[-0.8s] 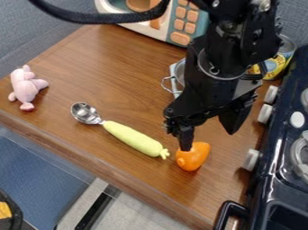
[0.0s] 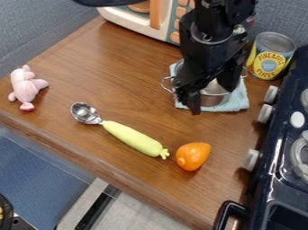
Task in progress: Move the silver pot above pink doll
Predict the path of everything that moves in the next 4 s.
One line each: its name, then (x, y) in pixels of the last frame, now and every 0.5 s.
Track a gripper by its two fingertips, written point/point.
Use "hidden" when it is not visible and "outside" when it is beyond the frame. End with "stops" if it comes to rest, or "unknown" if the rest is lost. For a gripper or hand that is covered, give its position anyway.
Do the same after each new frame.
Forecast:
silver pot: (205, 83) (211, 80) (217, 78) (223, 76) (176, 67) (115, 56) (73, 53) (65, 54) (64, 53)
pink plush doll: (26, 88) (26, 88) (26, 88) (26, 88) (26, 88) (26, 88) (26, 88) (26, 89) (20, 93)
black robot gripper: (196, 114)/(231, 91) (199, 109)/(225, 91) (202, 105)/(219, 92) (205, 100)/(213, 92) (159, 90)/(165, 82) (101, 79)/(106, 71) (61, 75)/(66, 67) (52, 80)/(58, 69) (43, 87)/(60, 65)

